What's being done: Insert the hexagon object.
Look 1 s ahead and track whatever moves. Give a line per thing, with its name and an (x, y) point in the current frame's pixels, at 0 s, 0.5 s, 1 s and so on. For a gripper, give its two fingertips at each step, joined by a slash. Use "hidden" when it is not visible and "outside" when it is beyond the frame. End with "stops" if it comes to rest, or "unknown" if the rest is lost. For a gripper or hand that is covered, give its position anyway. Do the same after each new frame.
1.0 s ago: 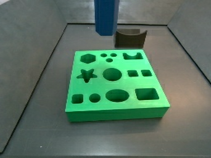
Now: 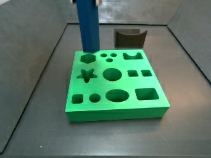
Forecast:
blue hexagonal peg: (89, 21) (80, 28) (81, 34)
robot gripper: (74, 3)/(98, 6) (67, 14)/(88, 19) (70, 21)/(89, 26)

